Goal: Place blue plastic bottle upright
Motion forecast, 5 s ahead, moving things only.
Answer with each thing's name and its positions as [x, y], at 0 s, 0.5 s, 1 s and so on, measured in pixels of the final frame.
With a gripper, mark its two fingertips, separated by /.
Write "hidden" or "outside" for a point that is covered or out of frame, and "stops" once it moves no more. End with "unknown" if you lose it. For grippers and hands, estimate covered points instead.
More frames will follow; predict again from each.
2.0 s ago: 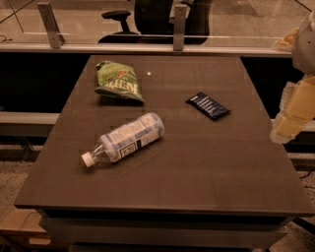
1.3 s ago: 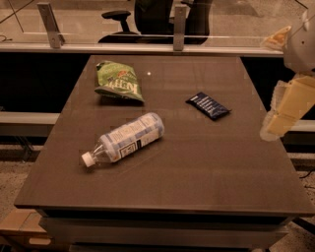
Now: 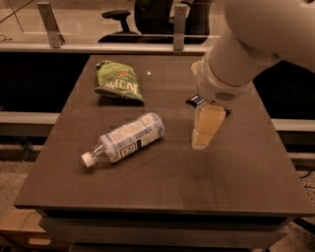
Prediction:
robot gripper with yellow fingers: [198, 147]/[193, 68] [187, 155]/[175, 80] [183, 158]/[167, 86] [184, 155]/[166, 83] [186, 150]/[165, 79] [176, 152]/[151, 81] [167, 153]/[138, 84] [152, 160]/[123, 92] [140, 168]/[114, 100] [132, 175]/[110, 109] [127, 179]/[108, 119]

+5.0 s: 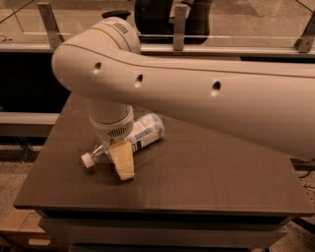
clear plastic bottle with blue label: [127, 139] [128, 143] [129, 144] [138, 137] [163, 117] [183, 101] [192, 87] [175, 79] [173, 78] [172, 76] [167, 72]
robot gripper with yellow fingers: [127, 179]/[108, 119] [127, 173]/[114, 136] [126, 171]/[116, 139] [133, 162]/[124, 133] [155, 140]/[149, 111] [172, 120]/[169, 91] [180, 104]/[177, 72] [165, 96]/[160, 63] [163, 96]/[158, 62] [162, 95]/[157, 60] [158, 91]/[155, 55]

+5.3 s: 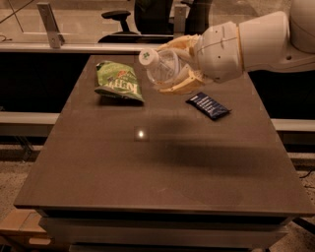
clear plastic bottle with blue label: [164, 69] [164, 78] [163, 85] [161, 92] [161, 94] [158, 99] [155, 105] [150, 113] [148, 115] stops
robot gripper with yellow fingers: [156, 89]/[154, 51] [153, 94]/[154, 57] [150, 98]/[153, 64] [147, 102]/[153, 71] [146, 104]/[153, 73] [142, 107]/[149, 77] [138, 113]/[145, 84] [134, 121]/[142, 92] [132, 122]/[141, 94] stops

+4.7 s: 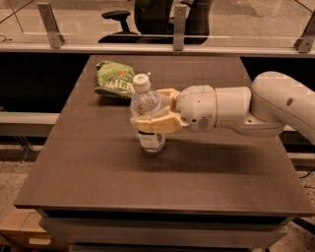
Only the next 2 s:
robot gripper with yellow fingers: [132, 122]/[141, 94] [131, 121]/[141, 94] [131, 120]/[141, 94] [132, 127]/[141, 90] [136, 147]/[144, 81]

